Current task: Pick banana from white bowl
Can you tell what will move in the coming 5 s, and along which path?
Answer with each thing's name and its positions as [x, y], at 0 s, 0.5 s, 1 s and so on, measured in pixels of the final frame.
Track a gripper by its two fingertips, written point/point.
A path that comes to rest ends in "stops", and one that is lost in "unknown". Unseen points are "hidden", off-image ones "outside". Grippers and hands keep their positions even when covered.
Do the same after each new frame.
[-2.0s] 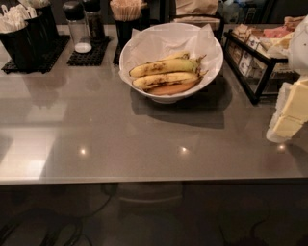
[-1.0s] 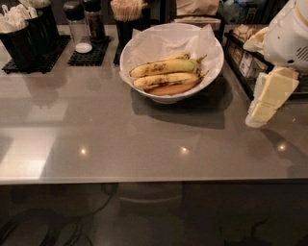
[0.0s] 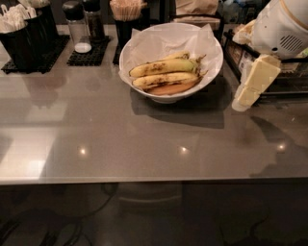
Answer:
robot gripper: [238, 107]/[234, 39] [225, 88]/[218, 26] [206, 73]/[197, 20] [204, 72]/[195, 20] [191, 77]/[183, 30] [186, 79]/[178, 34] [180, 81]/[173, 38] [173, 85]/[166, 45] [171, 90]/[164, 54] [167, 87]/[166, 57] [165, 85]/[166, 58]

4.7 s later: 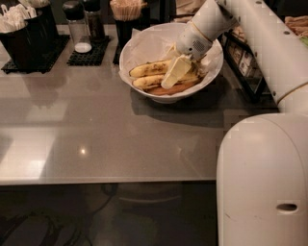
yellow banana with green neck: [165, 67] [164, 67] [164, 67] [165, 70] [167, 69] [171, 67] [180, 62] [189, 58] [199, 53] [205, 54] [210, 56]
brown-spotted banana: [167, 80] [167, 79] [166, 77] [165, 82] [166, 84] [168, 85] [172, 87] [175, 88] stops
white paper liner: [171, 59] [171, 59] [171, 59] [171, 59] [171, 59] [171, 59] [173, 62] [175, 64] stops
robot gripper: [165, 86]/[166, 58] [164, 84]/[166, 58] [164, 83]/[166, 58] [164, 74]/[165, 57] [166, 72]/[167, 56] [171, 70]/[173, 53] [182, 66]/[182, 50] [192, 63]/[192, 46] [201, 61]/[202, 42] [207, 63]/[210, 44] [212, 67]/[217, 47]

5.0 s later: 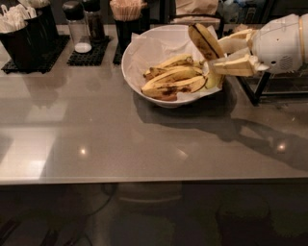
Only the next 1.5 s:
yellow banana with green neck: [210, 56] [217, 61] [224, 66] [229, 69]
robot gripper: [212, 67]/[217, 47] [218, 72]/[225, 51] [225, 77]/[232, 55] [230, 80]/[238, 58]

